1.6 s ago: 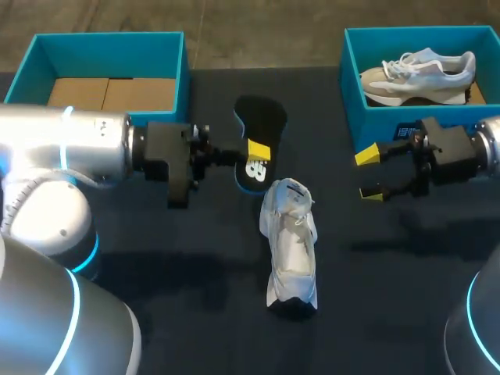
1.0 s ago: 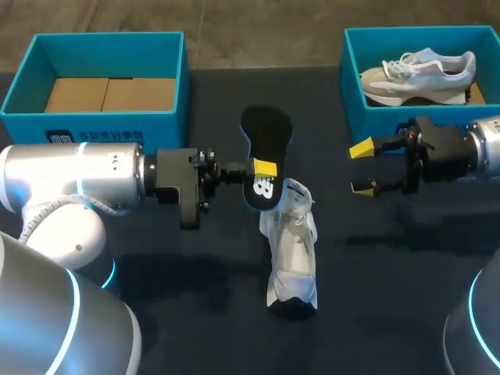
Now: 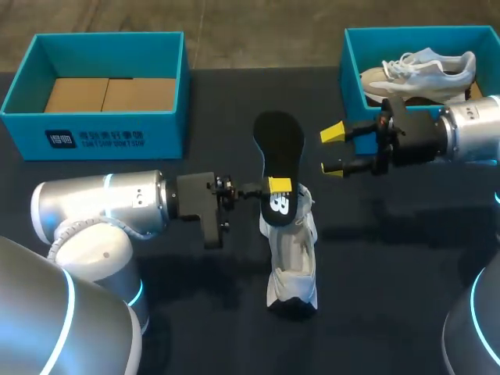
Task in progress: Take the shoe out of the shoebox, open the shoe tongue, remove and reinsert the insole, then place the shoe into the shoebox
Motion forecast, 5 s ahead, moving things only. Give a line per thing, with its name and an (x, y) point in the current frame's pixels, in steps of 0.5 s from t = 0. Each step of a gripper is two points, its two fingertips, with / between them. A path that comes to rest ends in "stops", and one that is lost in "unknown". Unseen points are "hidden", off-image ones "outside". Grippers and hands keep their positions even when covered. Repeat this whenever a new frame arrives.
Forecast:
black insole: (279, 166) (285, 167) (292, 167) (295, 164) (296, 161) (299, 165) (304, 171) stops
robot's left gripper: (290, 186)/(290, 187) (301, 187)/(301, 187) (306, 189)/(306, 190) (309, 190)/(309, 190) (311, 192)/(310, 193) (308, 186)/(301, 193) (279, 168)/(270, 187) (255, 160)/(245, 180) (236, 122)/(215, 149) (250, 104)/(211, 121) (270, 82)/(226, 102)
robot's right gripper: (321, 140)/(322, 167) (308, 142)/(309, 162) (303, 146)/(304, 157) (299, 148)/(299, 154) (300, 153)/(300, 154) (303, 155)/(303, 157) (308, 164)/(308, 165) stops

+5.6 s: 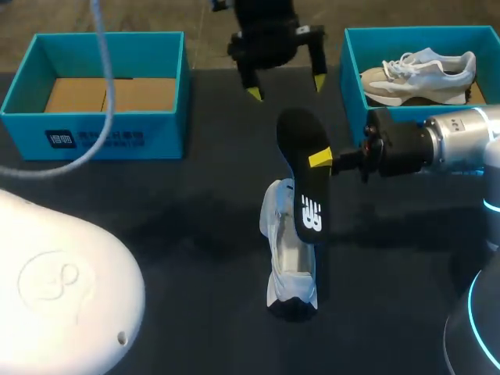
robot's left gripper: (315, 87)/(264, 97) (318, 95)/(267, 94) (297, 95)/(246, 100) (281, 105)/(231, 120) (271, 102)/(227, 126) (251, 119)/(213, 145) (237, 116)/(216, 149) (248, 124)/(241, 154) (261, 119)/(265, 150) (282, 121)/(280, 151) (292, 134)/(290, 152)

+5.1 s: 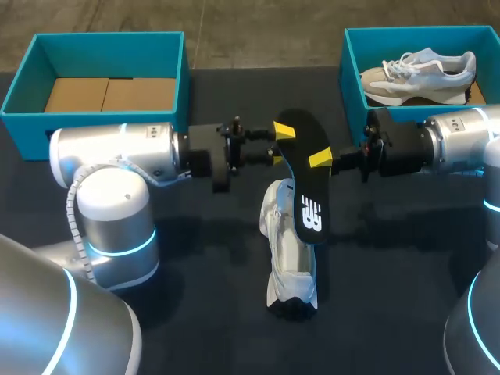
black insole: (305, 173) (305, 173) (305, 173) (307, 176) (300, 187) (287, 201) (285, 215) (289, 233) (294, 246) (291, 258) (280, 266)
robot's left gripper: (294, 135)/(292, 151) (299, 137)/(297, 149) (304, 145)/(303, 150) (306, 145)/(305, 148) (300, 154)/(299, 156) (284, 174)/(283, 176) (284, 179)/(284, 182) (291, 206)/(290, 208) (292, 212)/(291, 215) (292, 229)/(291, 231) (279, 230)/(279, 233)
robot's right gripper: (309, 164)/(309, 165) (309, 164)/(309, 165) (309, 164)/(309, 165) (310, 163)/(310, 169) (340, 159)/(343, 178) (371, 171)/(375, 186) (373, 178)/(377, 186) (395, 215)/(395, 198) (394, 215)/(395, 196) (393, 242)/(389, 204) (395, 254)/(388, 214)

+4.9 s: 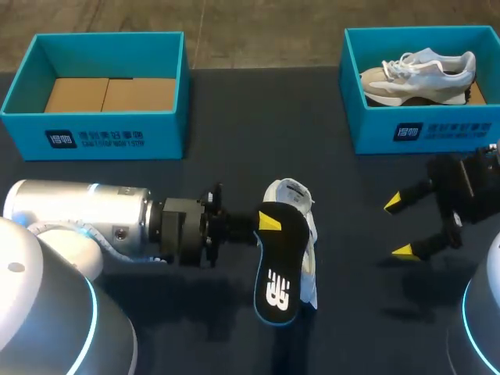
black insole: (280, 263) (278, 275) (275, 292) (286, 293) (283, 296) (284, 289) (280, 291) (282, 285) (284, 280) (285, 276) (285, 270)
robot's left gripper: (280, 229)/(279, 232) (280, 241)/(279, 244) (279, 260)/(279, 263) (287, 261)/(287, 264) (290, 268)/(290, 271) (292, 266)/(291, 269) (288, 267)/(287, 270) (288, 265)/(288, 268) (291, 263)/(291, 266) (290, 259)/(290, 262) (290, 258)/(290, 261)
robot's right gripper: (395, 254)/(388, 214) (387, 268)/(379, 226) (368, 292)/(362, 250) (351, 290)/(349, 249) (344, 288)/(340, 247) (335, 285)/(332, 245) (334, 285)/(332, 245) (334, 285)/(332, 245) (334, 280)/(331, 241) (332, 276)/(328, 238) (332, 276)/(328, 238)

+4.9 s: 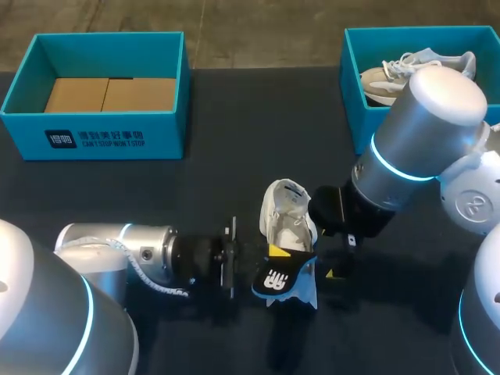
black insole: (285, 270) (287, 270) (288, 270) (289, 270) (290, 269) (293, 264) (296, 258) stops
robot's left gripper: (289, 258)/(289, 261) (291, 258)/(291, 261) (289, 253)/(289, 256) (296, 256)/(296, 259) (293, 260)/(293, 263) (294, 255)/(294, 258) (295, 250)/(295, 252) (297, 248)/(297, 250) (297, 245)/(297, 257) (301, 245)/(300, 259) (305, 251)/(304, 263)

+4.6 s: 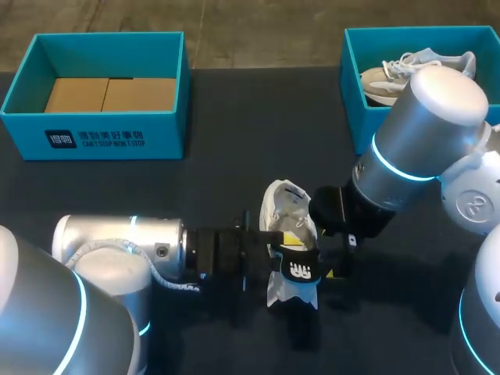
black insole: (296, 259) (297, 259) (295, 255) (294, 249) (295, 252) (292, 252) (290, 252) (290, 251) (291, 248) stops
robot's left gripper: (301, 246)/(301, 259) (306, 254)/(305, 262) (304, 256)/(303, 260) (301, 251)/(301, 254) (304, 245)/(303, 257) (307, 250)/(306, 265) (300, 251)/(300, 265) (299, 260)/(299, 263) (299, 255)/(299, 258) (303, 250)/(303, 263) (300, 261)/(299, 264)

